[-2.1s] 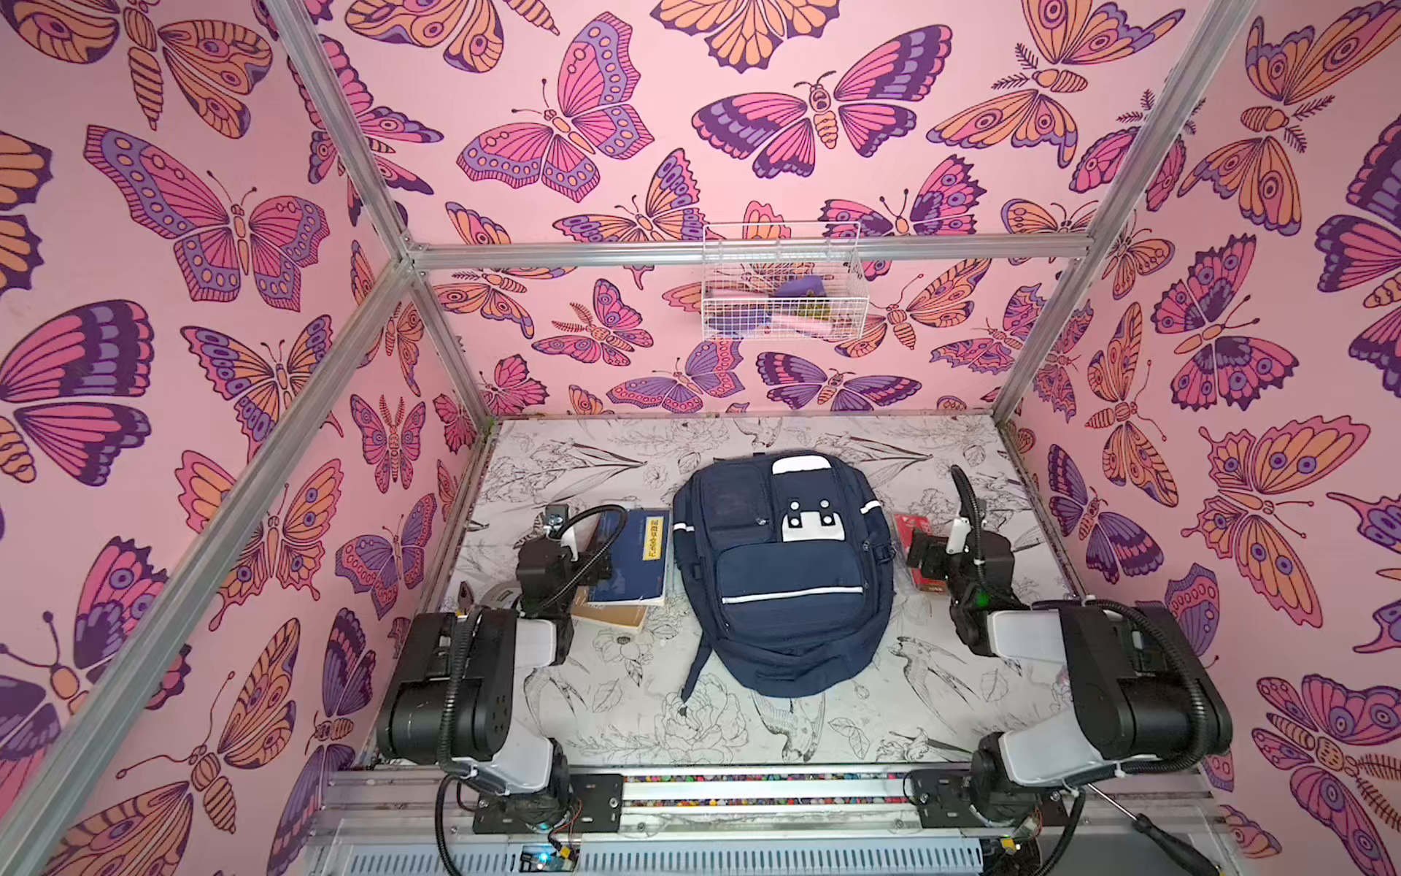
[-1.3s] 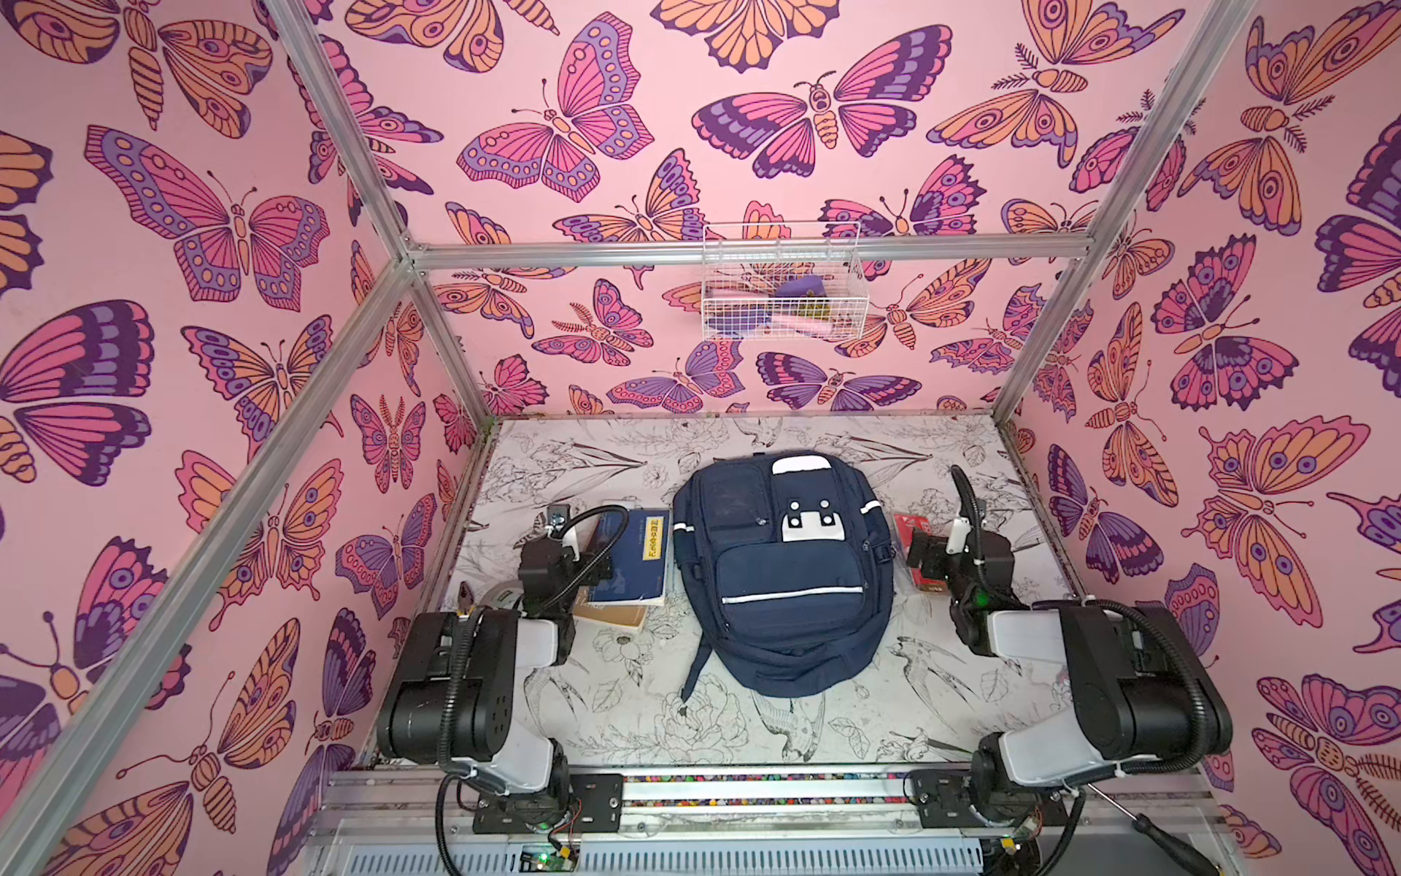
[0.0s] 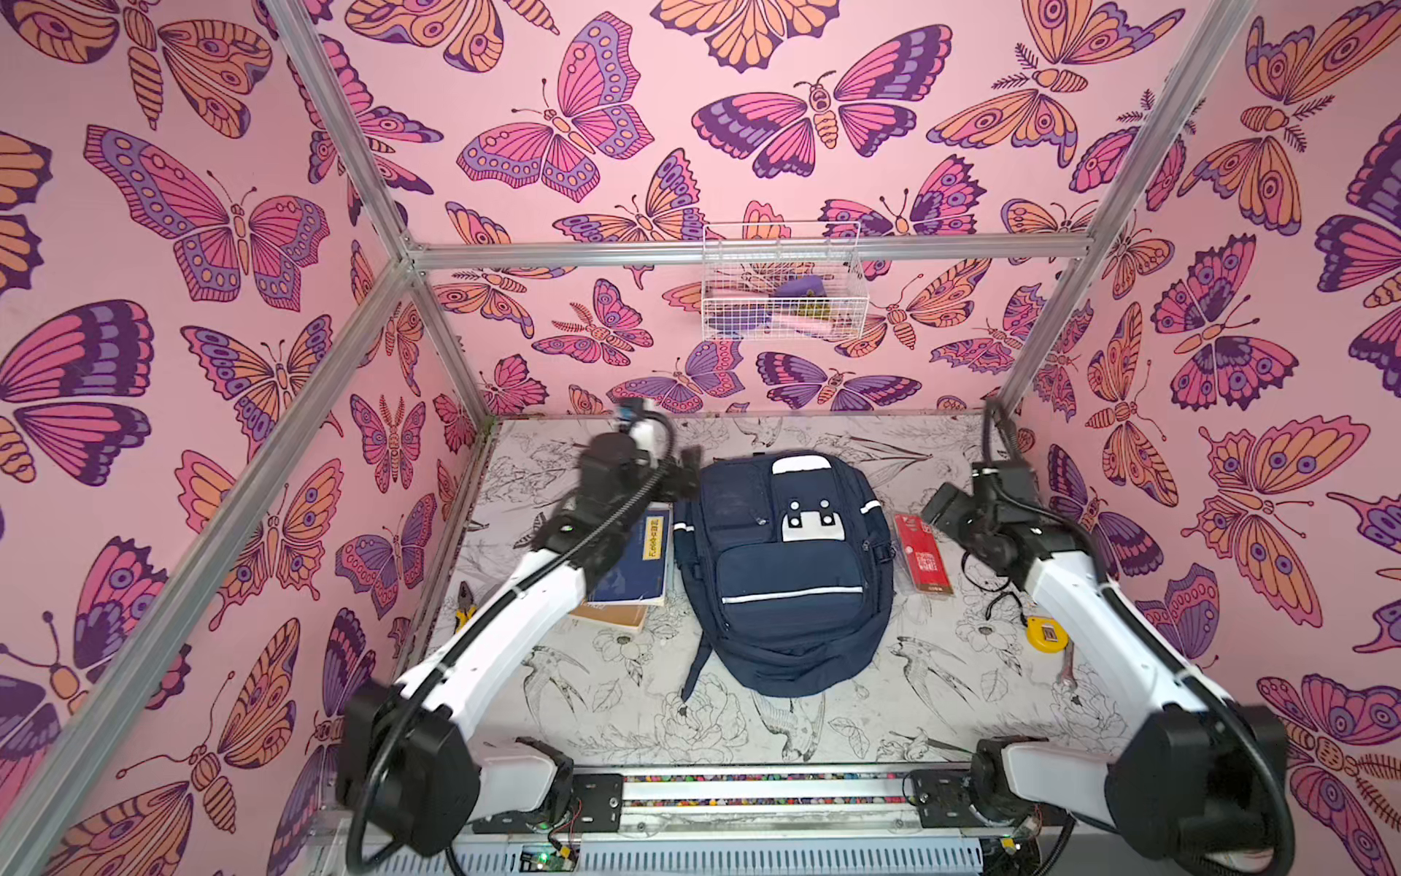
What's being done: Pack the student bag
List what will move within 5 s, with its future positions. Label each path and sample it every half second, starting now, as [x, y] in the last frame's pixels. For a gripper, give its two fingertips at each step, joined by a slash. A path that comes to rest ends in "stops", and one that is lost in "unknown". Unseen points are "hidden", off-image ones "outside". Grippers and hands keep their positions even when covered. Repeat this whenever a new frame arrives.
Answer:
left gripper: [698, 453]/[696, 486] [843, 607]/[827, 635] [852, 622]/[832, 644] [845, 638]/[837, 645] [844, 617]/[838, 623] [800, 572]/[794, 578] [766, 570]/[759, 576] [754, 566]/[748, 573] stops
right gripper: [941, 486]/[922, 515] [952, 554]/[939, 587] [930, 565]/[919, 598] [927, 558]/[916, 593] [945, 556]/[928, 590] [904, 553]/[889, 574] [878, 556]/[874, 570] [863, 545]/[869, 563] [860, 551]/[864, 568] [856, 557]/[859, 573] [850, 567]/[852, 579]

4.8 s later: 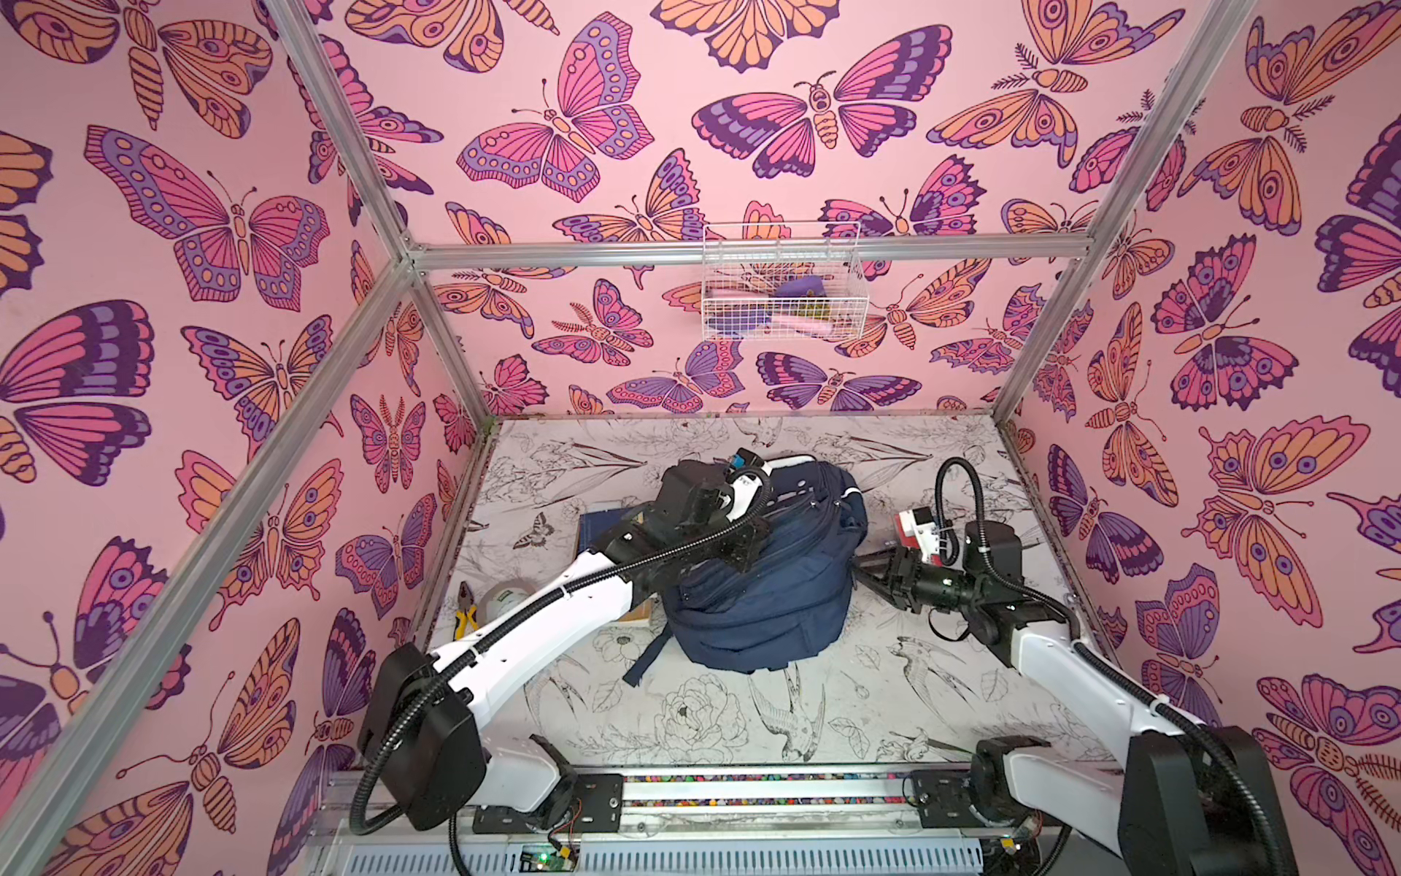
navy backpack: [762, 563] [760, 561] [760, 561] [762, 547] [763, 547] [764, 546] [771, 537] [784, 528] [783, 522] [773, 535] [771, 542]
left gripper: [749, 558]/[742, 565] [749, 554]/[742, 561] [749, 554]/[742, 561] [775, 545]/[768, 552] [767, 565]/[761, 572] [760, 585]/[753, 591] [771, 559]/[764, 566] [770, 534]/[763, 541] [753, 532]/[746, 538] [770, 534]/[765, 549] [770, 527]/[767, 550]
right gripper: [854, 561]/[856, 576] [845, 576]/[847, 583] [854, 576]/[856, 583] [856, 604]/[858, 611] [855, 606]/[857, 613] [854, 608]/[856, 615] [836, 607]/[838, 614] [797, 607]/[799, 613] [756, 605]/[760, 612] [789, 575]/[793, 599] [778, 548]/[781, 573]

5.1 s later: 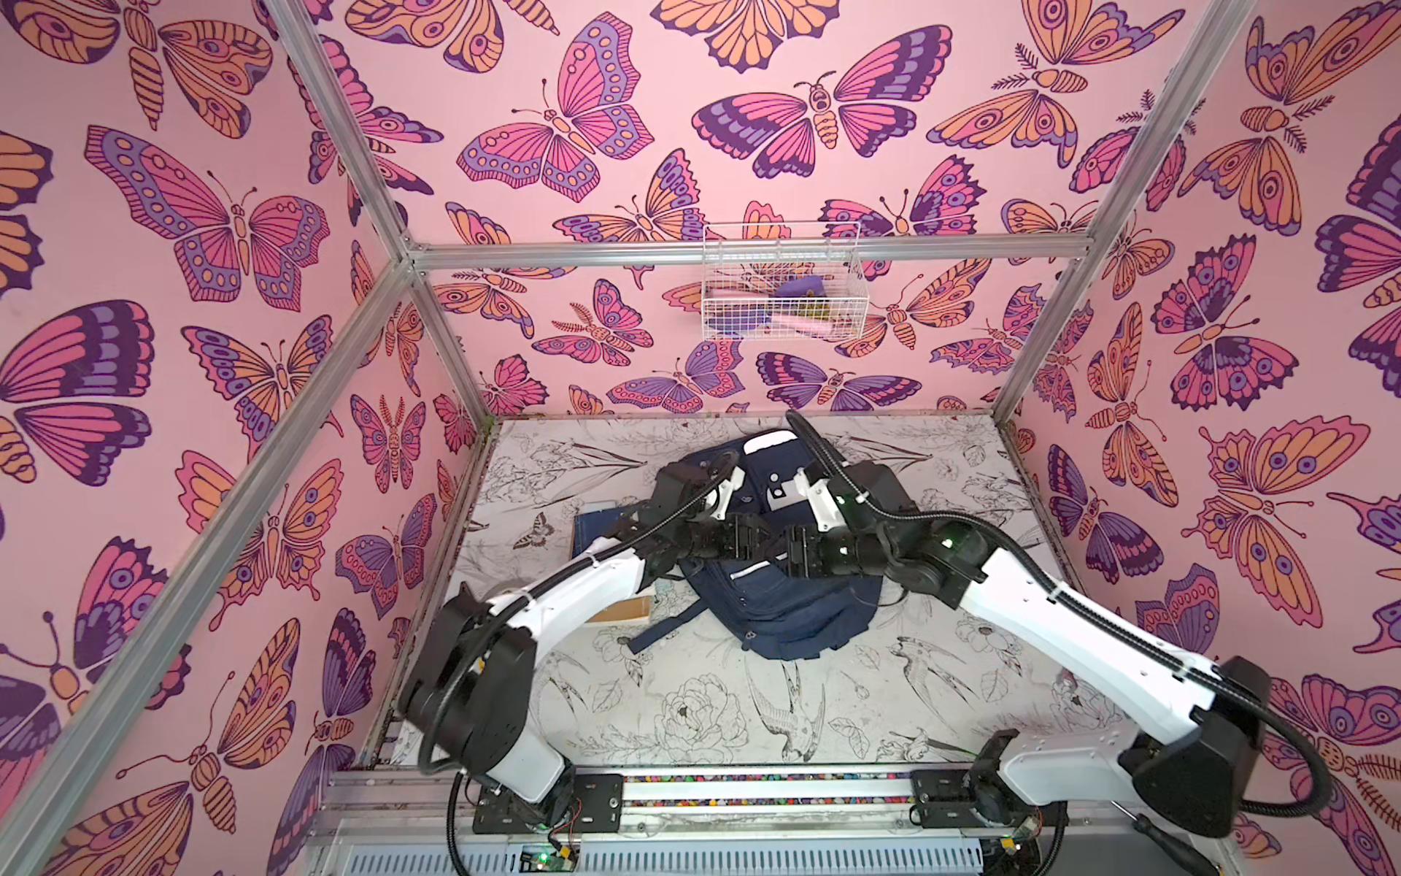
blue book with yellow label: [611, 552] [613, 554] [615, 552] [624, 549] [630, 546] [630, 545] [629, 545] [644, 529] [669, 503] [697, 485] [733, 498]
left gripper: [768, 526]/[766, 550] [615, 526]/[606, 552] [613, 543]/[595, 574] [618, 548]/[597, 578] [620, 550]/[598, 580] [619, 550]/[598, 580] [618, 550]/[598, 580] [626, 536]/[605, 569] [639, 513]/[618, 551] [661, 491]/[638, 532] [713, 475]/[685, 510]
right gripper: [773, 543]/[775, 567] [672, 550]/[670, 567] [652, 543]/[648, 563] [654, 538]/[646, 558] [658, 533]/[650, 552] [656, 534]/[653, 550] [647, 540]/[654, 550] [661, 531]/[672, 538] [690, 511]/[701, 519] [721, 498]/[733, 507] [760, 511]/[773, 520]

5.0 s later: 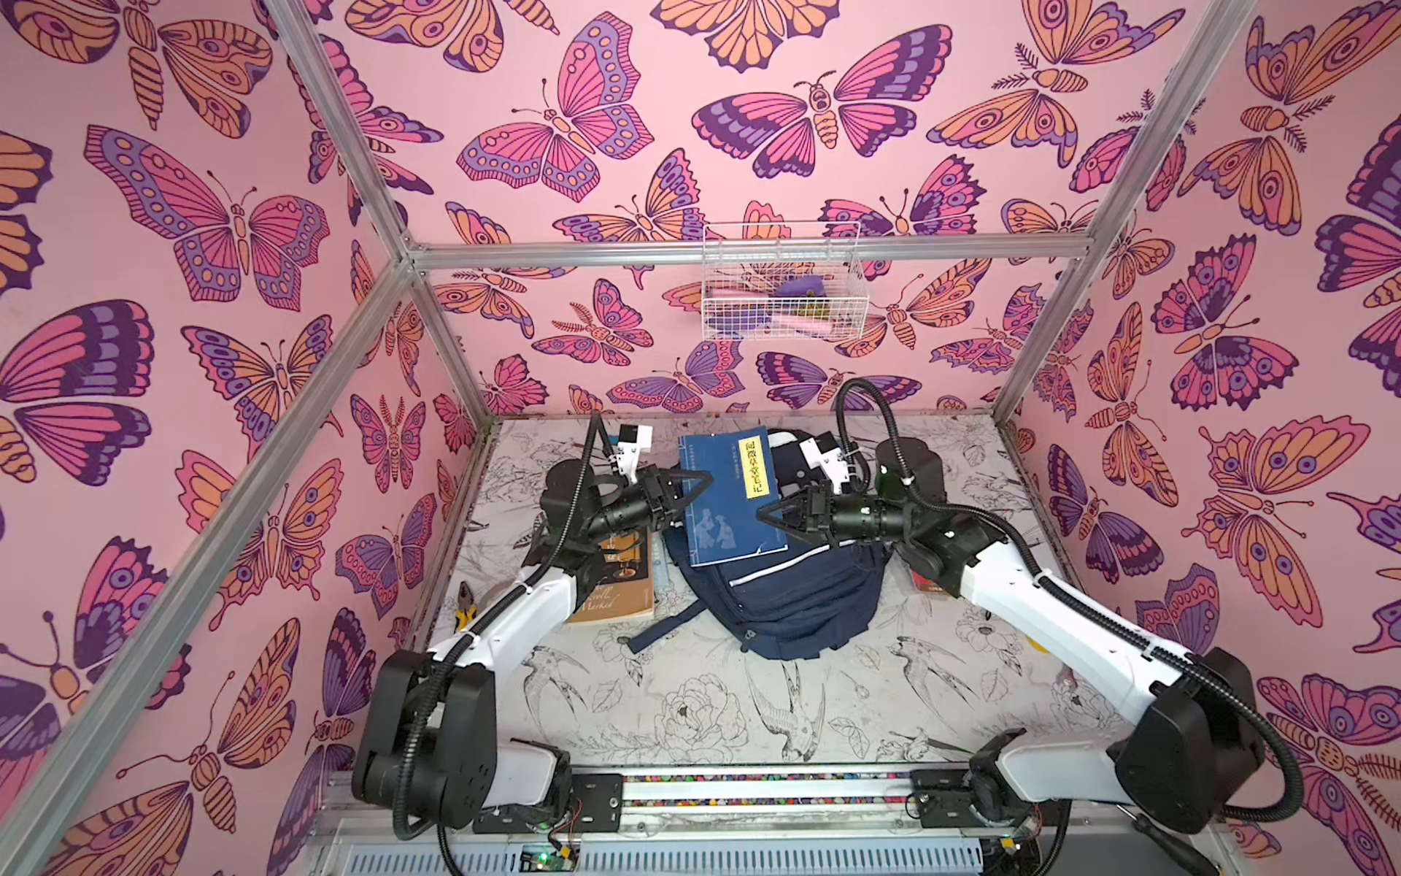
blue book with yellow label: [731, 497] [753, 506] [767, 506] [777, 508] [835, 510] [923, 550] [930, 579] [914, 582] [872, 558] hidden hidden
left gripper: [711, 475]/[683, 510] [738, 477]/[714, 499] [753, 476]/[733, 493] [765, 478]/[745, 492] [774, 481]/[752, 499] [817, 539]/[793, 565] [813, 588]/[799, 600] [798, 557]/[791, 563] [782, 532]/[776, 538] [800, 522]/[793, 528] [797, 527]/[791, 534]
right gripper: [757, 512]/[771, 521] [803, 486]/[812, 502] [802, 497]/[812, 509] [802, 504]/[813, 515] [852, 506]/[863, 516] [930, 541]/[941, 550] [943, 570]/[954, 579] [925, 578]/[936, 586] [883, 554]/[894, 562] [851, 558]/[858, 569] [862, 560]/[860, 578]

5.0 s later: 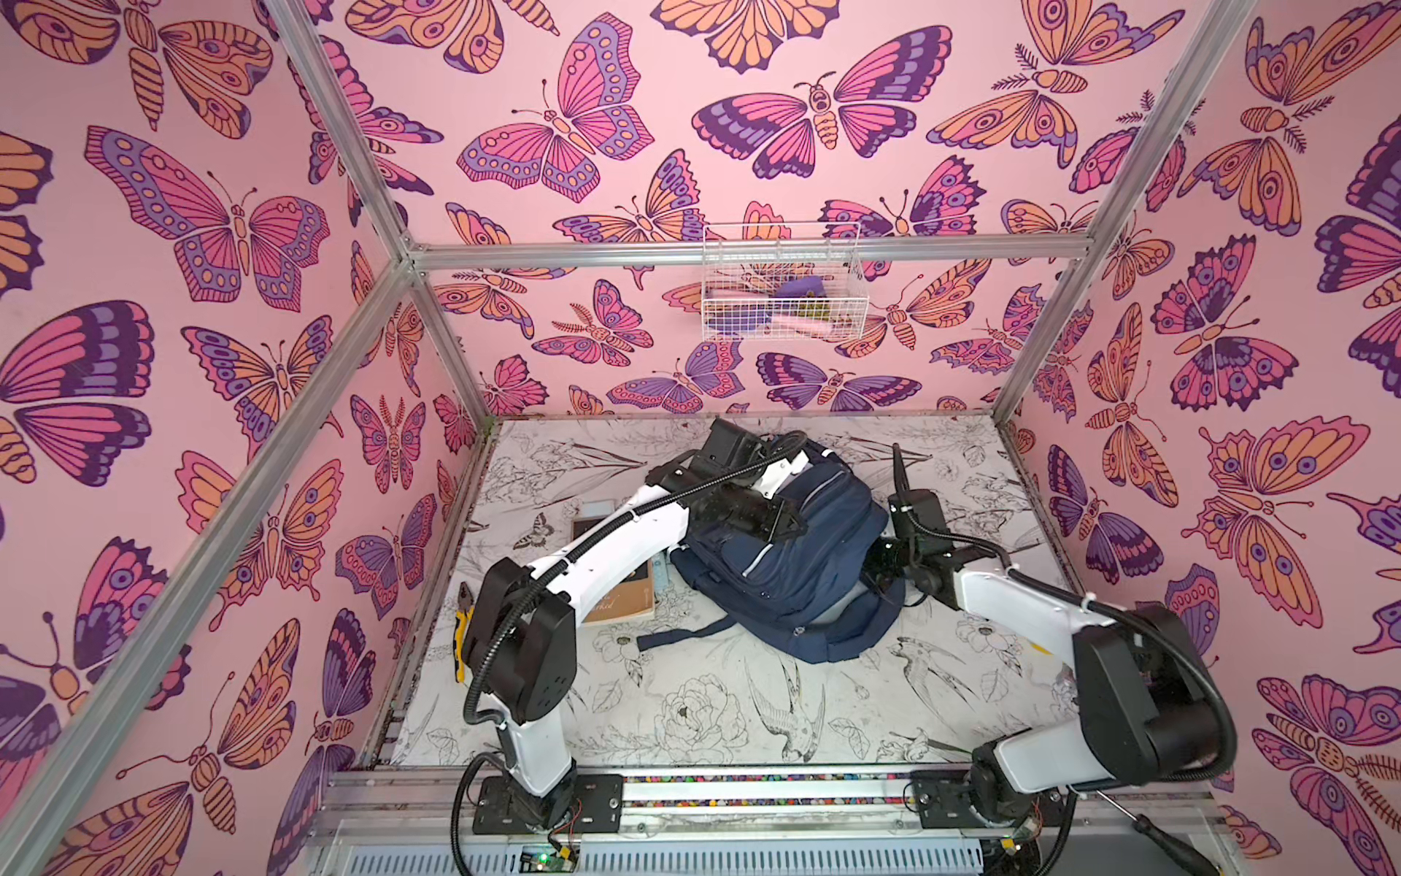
brown and black book: [611, 565] [611, 565] [611, 565] [611, 565] [612, 562] [614, 558] [612, 549] [631, 509] [687, 448] [729, 426] [762, 435]
left gripper: [797, 528]/[790, 534] [799, 537]/[791, 545] [783, 545]/[764, 567] [653, 538]/[640, 564] [629, 559]/[616, 582] [605, 581]/[592, 600] [589, 580]/[577, 598] [609, 530]/[597, 549] [658, 470]/[643, 494] [690, 452]/[675, 477] [715, 459]/[699, 482]
right gripper: [862, 561]/[860, 578] [909, 538]/[899, 565] [876, 533]/[874, 558] [759, 539]/[761, 559] [756, 545]/[758, 565] [753, 551]/[755, 570] [746, 544]/[749, 564] [747, 505]/[754, 529] [756, 461]/[769, 490] [745, 445]/[762, 474] [740, 435]/[757, 461]

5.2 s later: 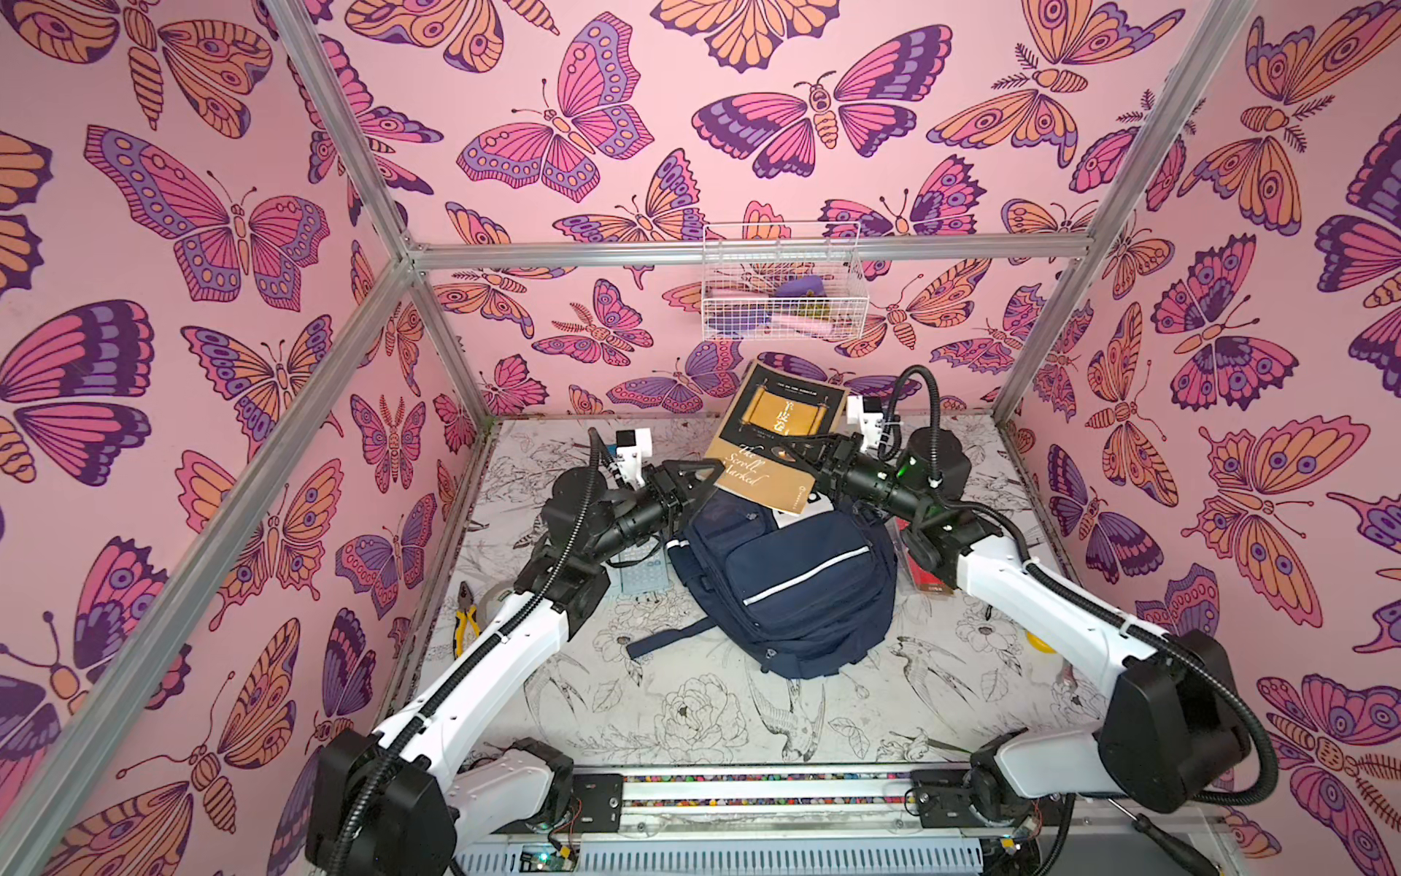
brown and black book: [775, 438] [786, 480] [795, 500] [799, 505] [814, 502] [878, 526] [966, 578] [967, 593] [931, 596] [891, 586] [876, 574]
left gripper: [725, 462]/[709, 484] [741, 470]/[717, 503] [762, 480]/[741, 500] [776, 480]/[755, 495] [779, 474]/[760, 495] [805, 501]/[788, 530] [845, 572]/[828, 595] [832, 600]/[819, 609] [812, 568]/[804, 575] [792, 536]/[786, 542] [799, 534]/[792, 541]
right gripper: [738, 431]/[755, 456] [751, 473]/[772, 492] [764, 497]/[785, 512] [791, 505]/[808, 517] [830, 503]/[843, 514] [891, 529]/[903, 539] [974, 583]/[983, 592] [975, 596]/[984, 605] [942, 598]/[953, 607] [899, 590]/[912, 600] [882, 578]/[893, 589]

